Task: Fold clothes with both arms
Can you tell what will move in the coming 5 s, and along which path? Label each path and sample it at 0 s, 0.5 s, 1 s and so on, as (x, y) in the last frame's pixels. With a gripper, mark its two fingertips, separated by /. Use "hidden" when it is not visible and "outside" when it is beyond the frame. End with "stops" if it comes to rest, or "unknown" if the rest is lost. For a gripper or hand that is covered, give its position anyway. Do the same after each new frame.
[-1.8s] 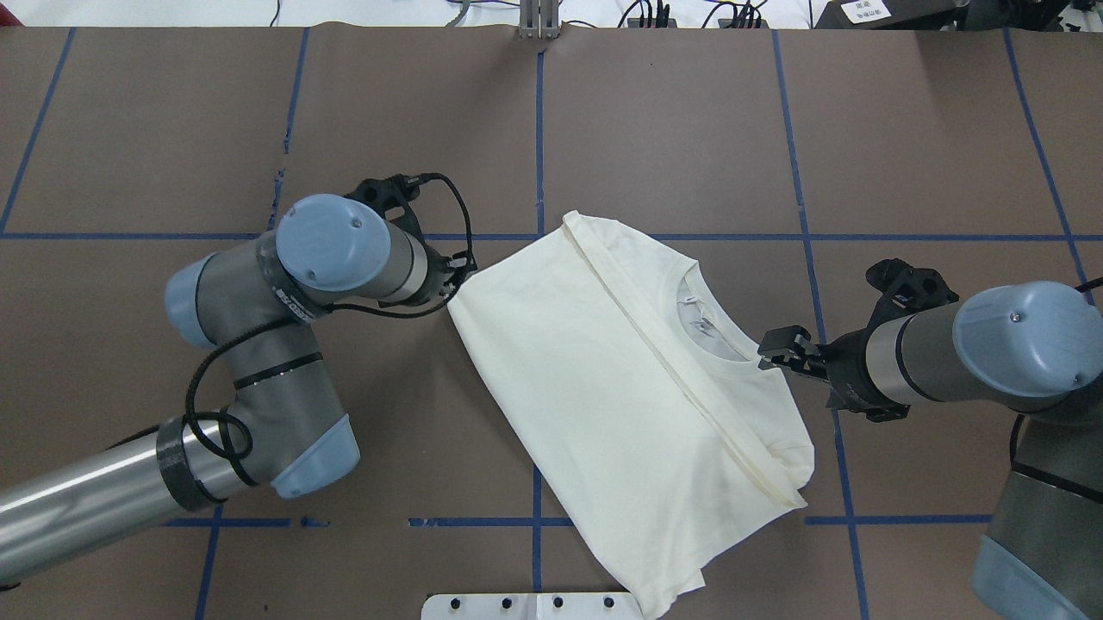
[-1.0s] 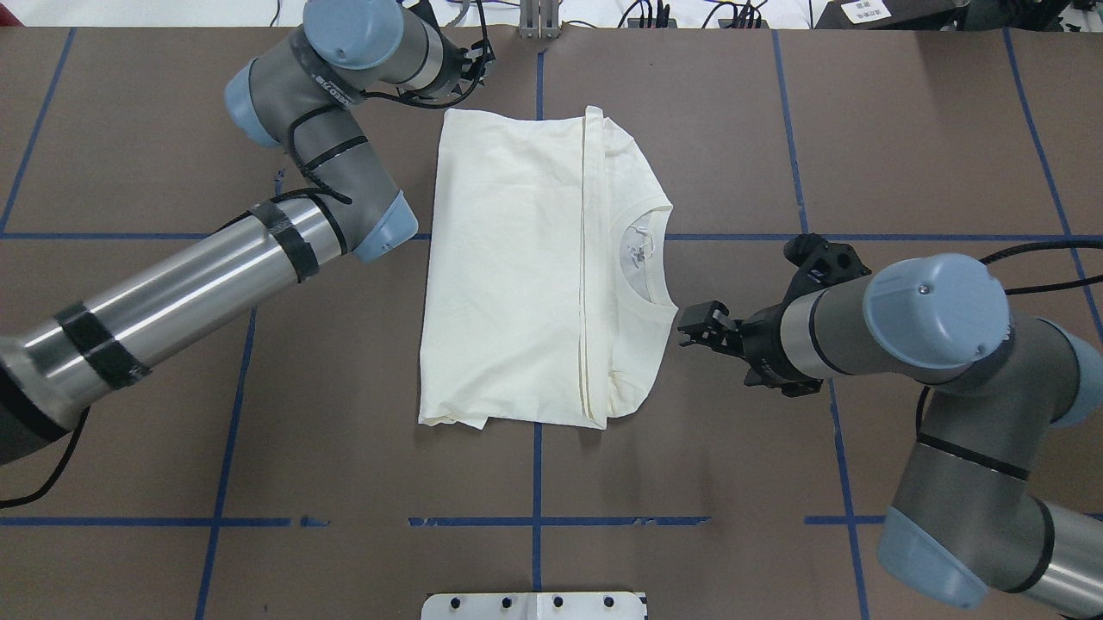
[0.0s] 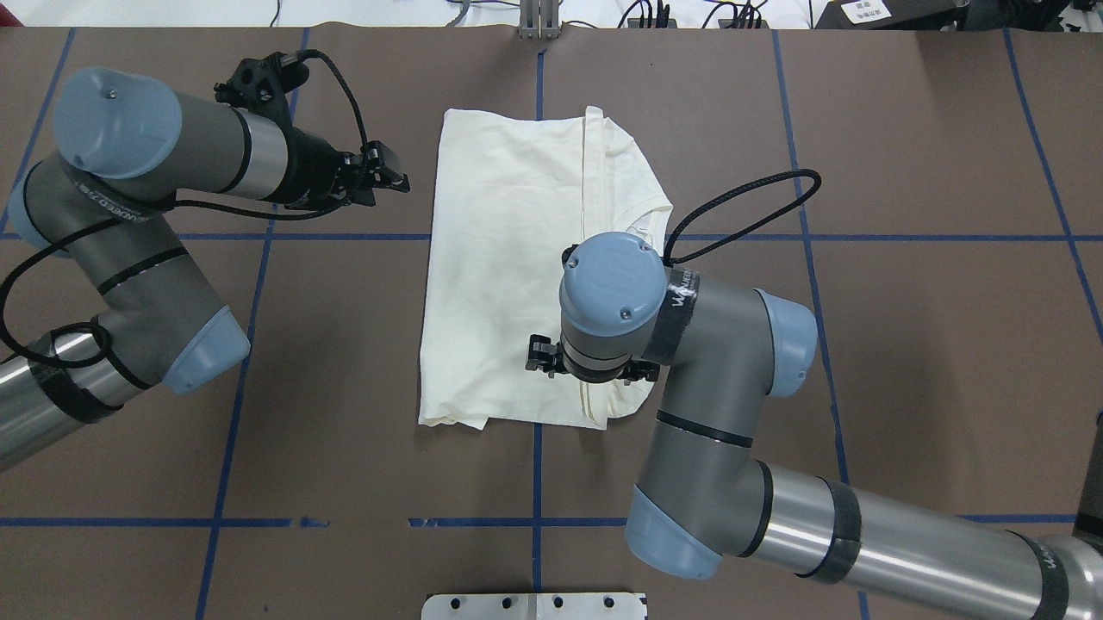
robot's right gripper: (555, 371)/(624, 377) (560, 383)/(626, 378) (569, 395)/(633, 385) (583, 398)/(645, 384) (634, 386)/(697, 368) (683, 373)/(747, 352) (639, 351)/(708, 352) (620, 332)/(676, 369) (618, 337)/(663, 386) (617, 360)/(658, 410) (618, 366)/(657, 414)

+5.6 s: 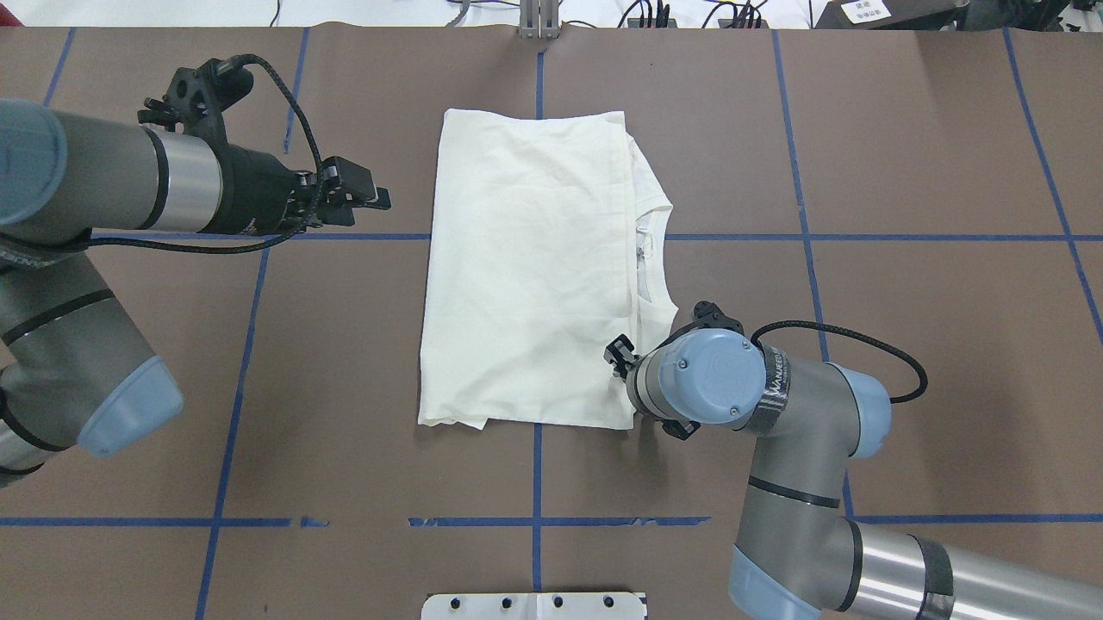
white T-shirt: (536, 270) (536, 271) (537, 274) (545, 281) (548, 282) (550, 282) (551, 282) (550, 290) (548, 307) (545, 324) (546, 337)
robot's left gripper: (355, 214)/(389, 199) (348, 219)/(381, 204) (373, 266)/(406, 247) (411, 373)/(443, 350) (411, 420)/(446, 395) (419, 427)/(453, 403) (421, 434)/(454, 412) (428, 438)/(452, 423) (443, 431)/(445, 429) (442, 438)/(444, 437) (439, 507)/(442, 506)
robot's right gripper: (620, 372)/(650, 408) (629, 389)/(631, 391) (623, 387)/(624, 389) (627, 393)/(629, 395) (637, 394)/(638, 396) (645, 390)/(647, 392) (648, 387)/(650, 388) (650, 385)/(652, 387) (651, 384)/(653, 386) (658, 396)/(660, 397) (645, 508)/(647, 510)

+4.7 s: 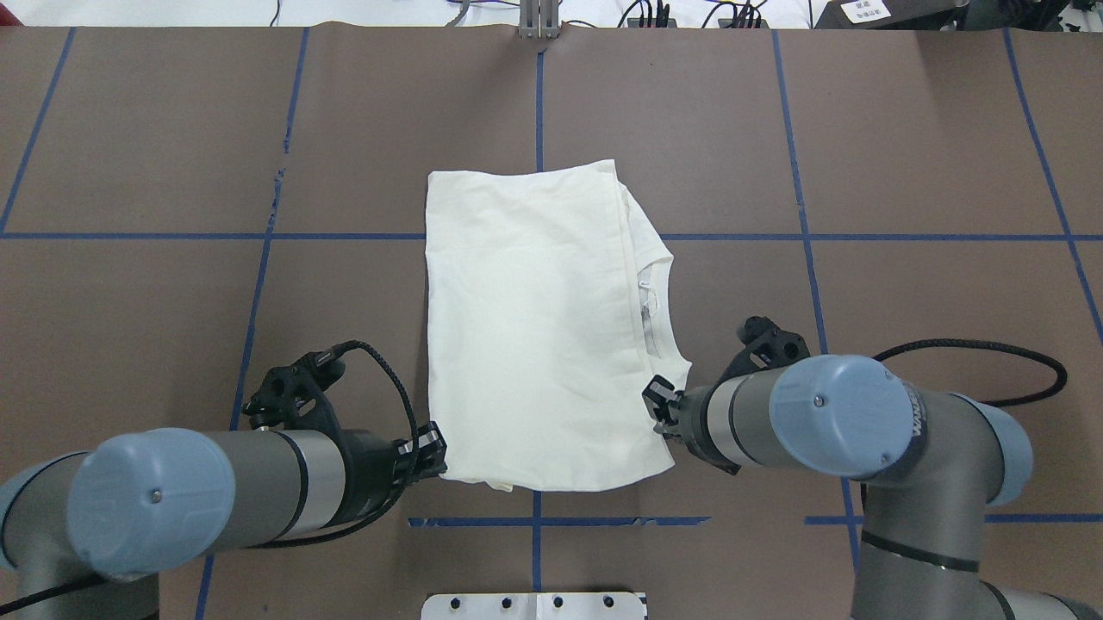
white T-shirt: (545, 329) (546, 340) (547, 352) (551, 355) (559, 338) (561, 321) (560, 308) (561, 308) (562, 309) (565, 315) (568, 322)
robot's left gripper: (440, 458)/(442, 456) (437, 516)/(439, 515) (434, 510)/(436, 508) (435, 380)/(437, 379) (432, 303)/(434, 302) (441, 234)/(442, 233) (422, 227)/(445, 219) (442, 289)/(442, 289) (464, 322)/(465, 322) (487, 357)/(487, 357) (500, 396)/(501, 396)
robot's right gripper: (660, 421)/(661, 422) (640, 536)/(642, 537) (659, 503)/(661, 505) (667, 377)/(669, 379) (652, 302)/(654, 303) (655, 274)/(656, 275) (654, 266)/(656, 267) (650, 261)/(652, 262) stops

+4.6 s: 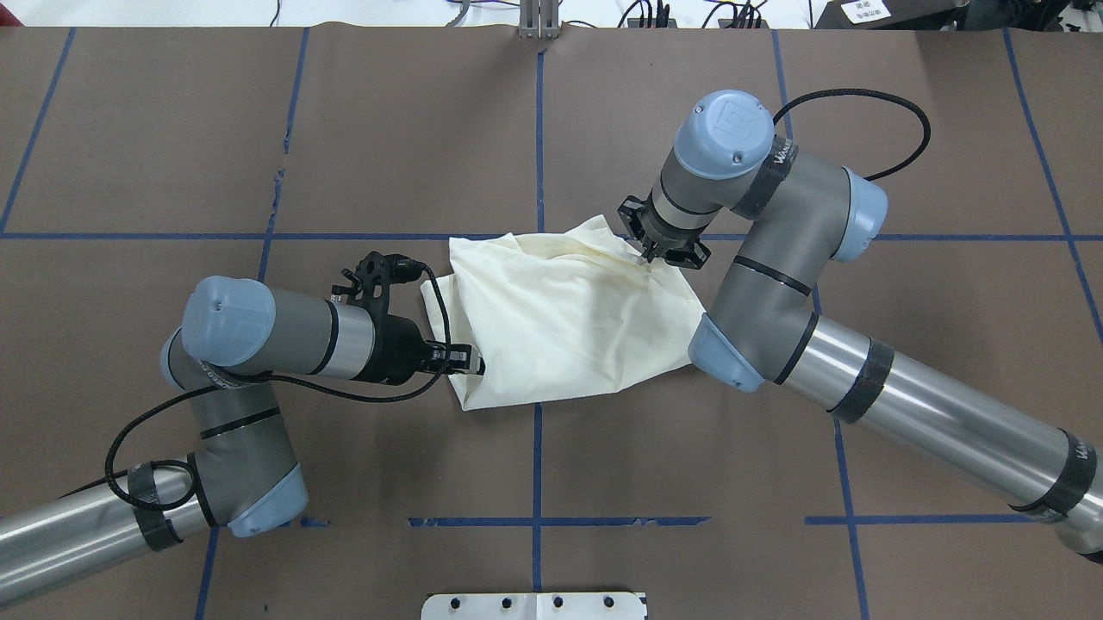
robot's left gripper: (489, 367)/(489, 367) (508, 414)/(508, 414) (532, 473)/(532, 473) (533, 477)/(533, 477) (516, 436)/(516, 436) (510, 397)/(511, 397) (513, 389)/(514, 389) (512, 397)/(512, 397) (508, 408)/(508, 408) (430, 408)/(431, 408) (281, 339)/(281, 339)
robot's right gripper: (647, 255)/(649, 256) (646, 255)/(647, 257) (643, 255)/(645, 257) (639, 222)/(671, 245) (674, 171)/(729, 208) (699, 174)/(755, 210) (709, 179)/(765, 215) (714, 181)/(770, 217) (736, 197)/(793, 231) (803, 236)/(866, 261) (912, 236)/(980, 248)

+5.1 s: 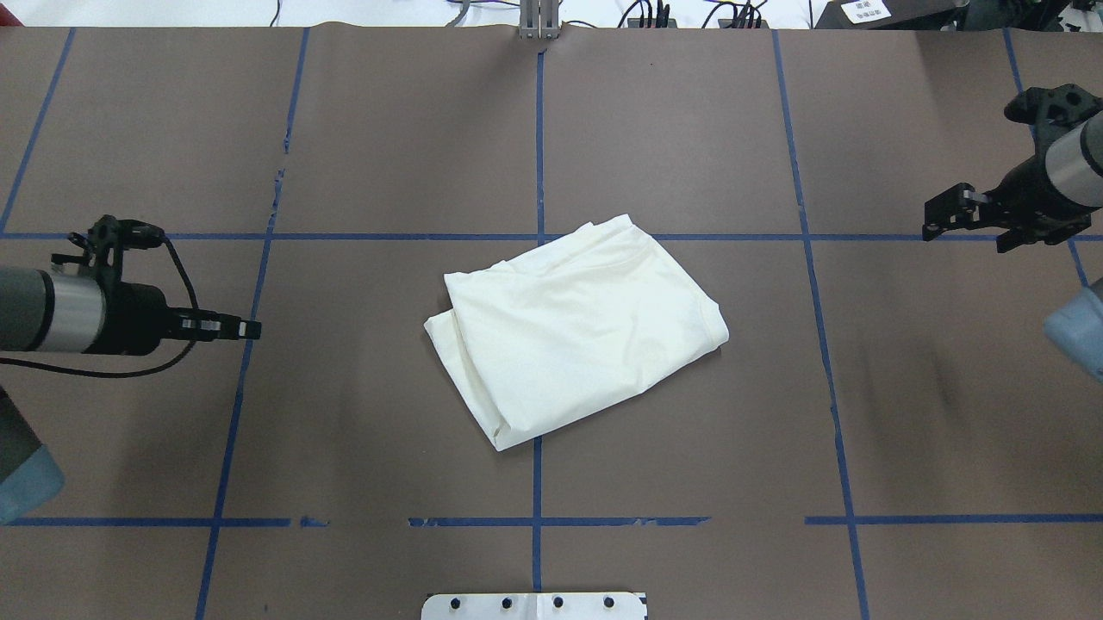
robot's left gripper: (261, 330)/(261, 330) (100, 256)/(102, 257) outside outside outside outside outside outside outside outside outside
robot's right gripper: (926, 236)/(994, 246) (1025, 241)/(1097, 244) outside outside outside outside outside outside outside outside outside

